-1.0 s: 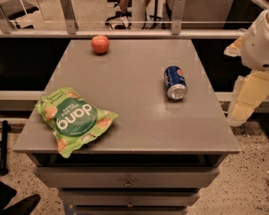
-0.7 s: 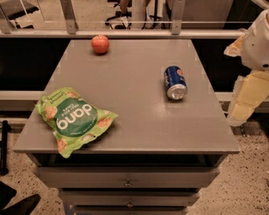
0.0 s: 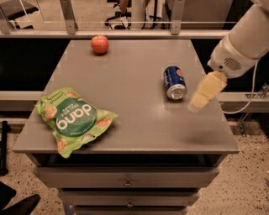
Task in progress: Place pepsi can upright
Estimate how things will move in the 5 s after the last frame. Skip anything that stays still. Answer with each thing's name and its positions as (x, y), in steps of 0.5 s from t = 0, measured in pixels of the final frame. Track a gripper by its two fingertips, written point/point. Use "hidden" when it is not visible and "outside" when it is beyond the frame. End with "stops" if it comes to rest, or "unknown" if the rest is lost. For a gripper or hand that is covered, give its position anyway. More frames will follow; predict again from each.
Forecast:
blue Pepsi can: (175, 83) (175, 83) (175, 83) (175, 83) (175, 83) (175, 83) (175, 83) (176, 83) (180, 84) (174, 75) (168, 64)
robot gripper with yellow fingers: (191, 109)/(209, 64) (172, 98)/(196, 64) (161, 89)/(190, 64) (154, 84)/(196, 66) (149, 83)/(196, 66) (146, 84)/(195, 65) (150, 85)/(191, 69) (157, 84)/(186, 74) (165, 84)/(185, 75) (159, 70)/(178, 62) (153, 54)/(167, 45)

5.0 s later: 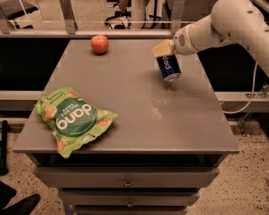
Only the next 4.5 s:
blue Pepsi can: (168, 64) (167, 54) (170, 53) (172, 50) (174, 50) (176, 51) (178, 53) (179, 57) (179, 60) (182, 63)
robot gripper with yellow fingers: (153, 54)/(167, 45) (154, 43)/(165, 35) (156, 45)/(166, 35) (157, 43)/(165, 31) (160, 45)/(167, 30) (164, 47)/(170, 30) (168, 50)/(174, 32) (169, 53)/(174, 37) (171, 56)/(176, 40) (175, 60)/(179, 44)

